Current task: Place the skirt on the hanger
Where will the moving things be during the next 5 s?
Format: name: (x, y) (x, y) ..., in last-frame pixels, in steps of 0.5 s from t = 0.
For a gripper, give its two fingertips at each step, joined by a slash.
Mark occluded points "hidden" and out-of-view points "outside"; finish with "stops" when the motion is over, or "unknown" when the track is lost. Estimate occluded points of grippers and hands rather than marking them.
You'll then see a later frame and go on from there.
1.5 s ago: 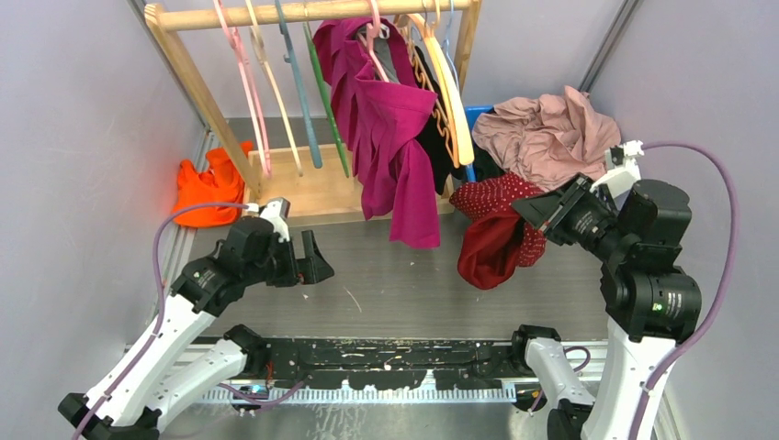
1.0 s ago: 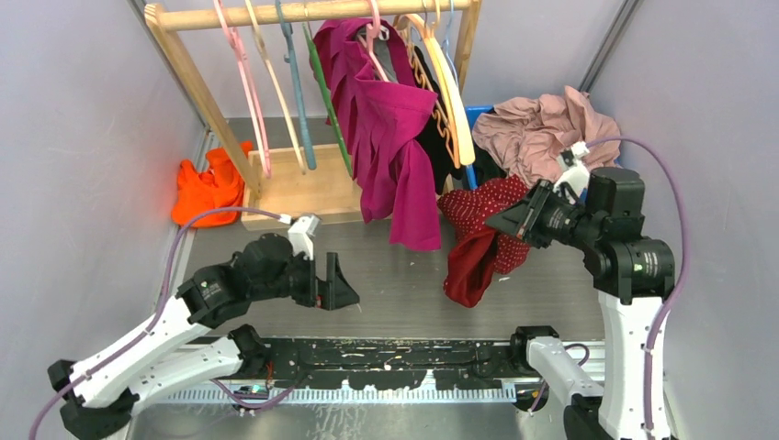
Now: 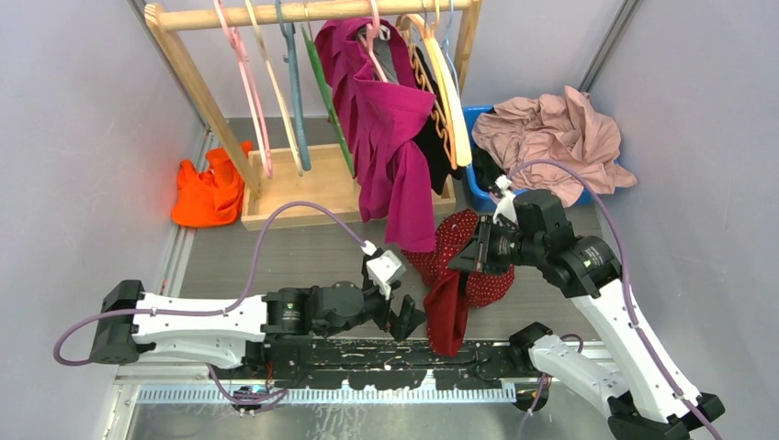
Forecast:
red polka-dot skirt: (459, 273) (458, 274) (458, 275) (452, 286) (436, 293) (434, 294) (436, 293) (437, 292) (438, 290) (443, 286) (447, 283)
robot's left gripper: (402, 284)/(427, 313) (415, 286)/(432, 304) (426, 294)/(426, 294) (384, 287)/(384, 287) (366, 301)/(367, 301) (366, 307)/(369, 309) (356, 312)/(360, 313) (355, 312)/(358, 314) (357, 321)/(360, 322) (383, 343)/(392, 348) (419, 356)/(428, 367)
robot's right gripper: (450, 265)/(451, 265) (442, 272)/(444, 272) (438, 276)/(439, 276) (425, 274)/(427, 274) (386, 296)/(406, 291) (435, 307)/(453, 302) (426, 319)/(445, 309) (430, 310)/(443, 304) (451, 278)/(453, 278) (506, 253)/(508, 253) (513, 255)/(515, 255)

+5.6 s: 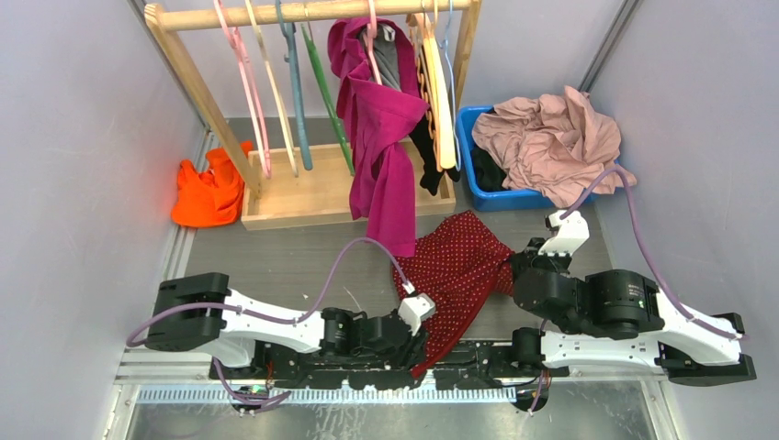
red polka-dot skirt: (448, 282) (448, 282) (435, 289) (421, 298) (411, 300) (400, 302) (392, 313) (398, 315) stops
robot's left gripper: (416, 346)/(425, 357) (425, 362)/(430, 369) (412, 343)/(412, 343) (353, 263)/(353, 263) (336, 239)/(336, 239) (312, 259)/(313, 259) (314, 302)/(319, 304) (329, 288)/(346, 293) (343, 268)/(358, 269) (352, 272)/(367, 272) (367, 276)/(367, 276)
robot's right gripper: (510, 256)/(512, 256) (509, 258)/(510, 258) (508, 257)/(509, 256) (493, 248)/(494, 247) (513, 215)/(514, 215) (480, 233)/(482, 232) (412, 341)/(422, 328) (446, 268)/(472, 264) (456, 253)/(478, 260) (450, 262)/(471, 269) (456, 265)/(459, 267)

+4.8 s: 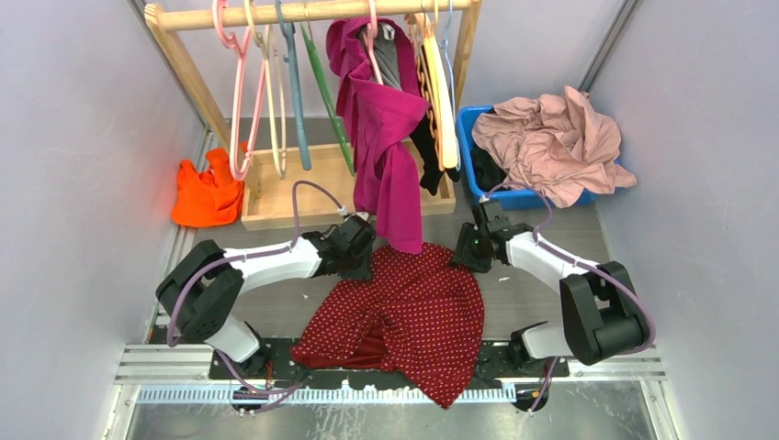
red polka-dot skirt: (403, 316) (402, 308) (397, 284) (393, 296) (394, 311) (392, 317) stops
robot's left gripper: (363, 275)/(370, 275) (359, 273)/(359, 273) (336, 237)/(336, 237) (329, 257)/(329, 257) (355, 337)/(357, 338) (357, 345)/(363, 348) (341, 313)/(356, 315) (351, 297)/(366, 296) (342, 307)/(362, 301) (332, 311)/(360, 294) (343, 313)/(361, 300)
robot's right gripper: (452, 265)/(465, 269) (459, 245)/(460, 246) (459, 207)/(460, 207) (457, 237)/(458, 236) (451, 310)/(463, 315) (457, 302)/(470, 307) (455, 288)/(468, 294) (453, 284)/(466, 289) (451, 282)/(463, 287) stops

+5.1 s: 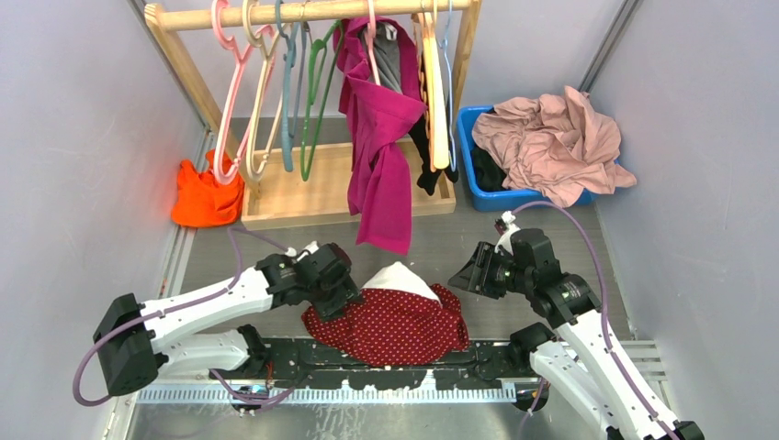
red polka-dot skirt: (387, 317) (386, 317) (384, 315) (383, 316) (383, 315) (383, 294) (385, 276) (388, 307) (388, 312) stops
robot's left gripper: (345, 313)/(362, 300) (357, 302)/(357, 301) (345, 298)/(345, 298) (340, 308)/(340, 308) (339, 311)/(339, 311) (324, 300)/(324, 300) (299, 250)/(299, 250) (325, 325)/(325, 325) (338, 325)/(338, 325) (316, 307)/(339, 305) (310, 288)/(313, 287)
robot's right gripper: (450, 282)/(461, 286) (450, 282)/(460, 285) (439, 290)/(451, 292) (434, 296)/(449, 296) (436, 304)/(441, 303) (451, 252)/(452, 252) (450, 213)/(451, 213) (445, 292)/(460, 291) (416, 317)/(430, 312) (436, 257)/(451, 259) (439, 236)/(449, 240)

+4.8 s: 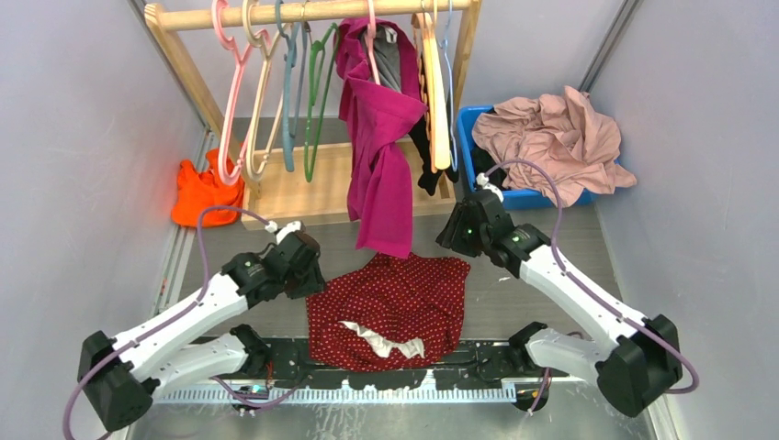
wooden clothes rack with hangers and garments: (326, 124) (326, 124) (326, 122) (326, 115) (326, 97) (326, 90) stops
robot's left gripper: (314, 288)/(324, 285) (303, 274)/(310, 270) (291, 247)/(296, 242) (287, 229)/(291, 225) (289, 207)/(293, 203) (293, 198)/(297, 194) (288, 213)/(294, 207) (308, 250)/(316, 246) (317, 284)/(341, 282) (315, 291)/(340, 290) (315, 293)/(340, 291)
robot's right gripper: (439, 240)/(451, 244) (436, 235)/(446, 240) (424, 219)/(434, 224) (418, 213)/(427, 217) (413, 200)/(422, 204) (412, 184)/(422, 189) (427, 200)/(439, 207) (412, 258)/(428, 259) (407, 334)/(422, 324) (408, 336)/(425, 324) (409, 344)/(425, 331)

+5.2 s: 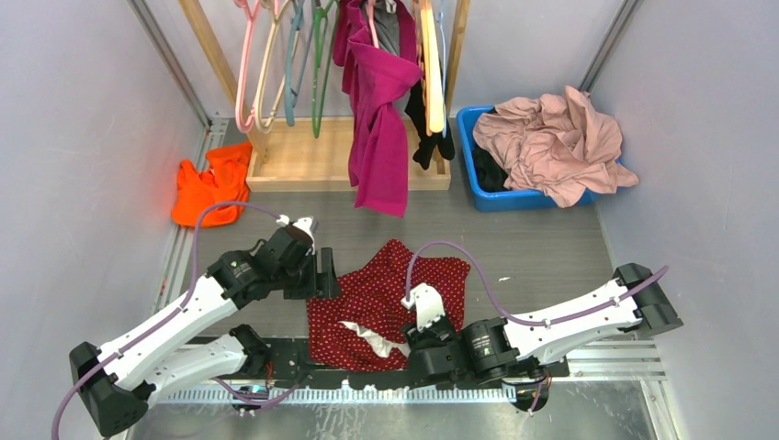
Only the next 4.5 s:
red polka-dot skirt: (388, 314) (396, 304) (404, 294) (411, 288) (419, 284) (424, 281) (424, 280) (413, 246) (398, 253) (397, 275)
robot's left gripper: (315, 293)/(340, 291) (315, 293)/(339, 291) (314, 301)/(338, 301) (346, 315)/(372, 325) (383, 311)/(408, 320) (402, 322)/(424, 329) (386, 313)/(388, 313) (340, 256)/(340, 256) (320, 268)/(320, 268) (333, 325)/(341, 327)
robot's right gripper: (412, 342)/(429, 329) (420, 323)/(424, 320) (446, 253)/(447, 253) (455, 236)/(457, 236) (459, 232)/(460, 233) (456, 230)/(457, 230) (455, 230)/(456, 230) (453, 196)/(454, 196) (451, 204)/(452, 204) (456, 261)/(457, 261)

